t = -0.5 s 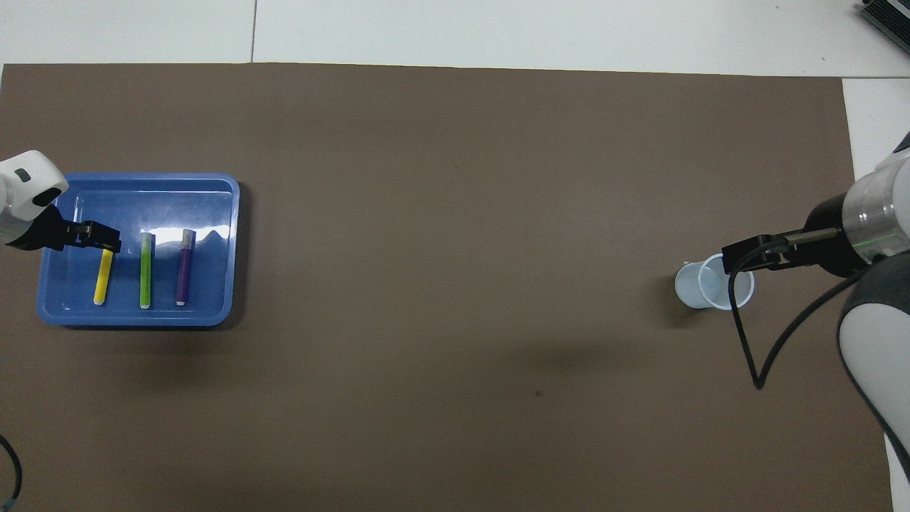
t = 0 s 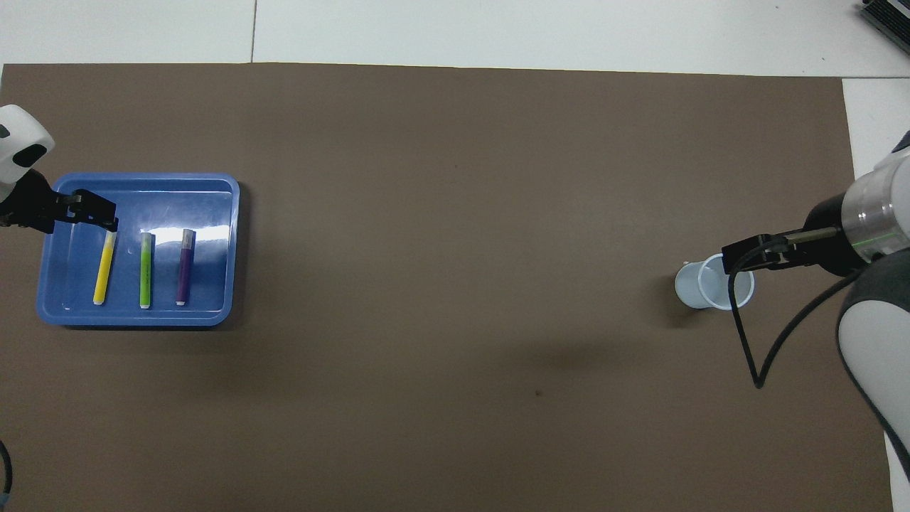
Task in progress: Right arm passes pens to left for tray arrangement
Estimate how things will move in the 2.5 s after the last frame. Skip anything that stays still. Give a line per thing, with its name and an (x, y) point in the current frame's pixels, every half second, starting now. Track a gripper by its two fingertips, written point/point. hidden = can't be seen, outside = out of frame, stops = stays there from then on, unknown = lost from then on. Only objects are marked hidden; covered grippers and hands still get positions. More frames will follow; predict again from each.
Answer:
robot's left gripper: (109, 225)/(48, 226) (129, 211)/(64, 217) (126, 209)/(55, 216) (114, 237)/(36, 243) (110, 266)/(27, 270) (116, 268)/(35, 273)

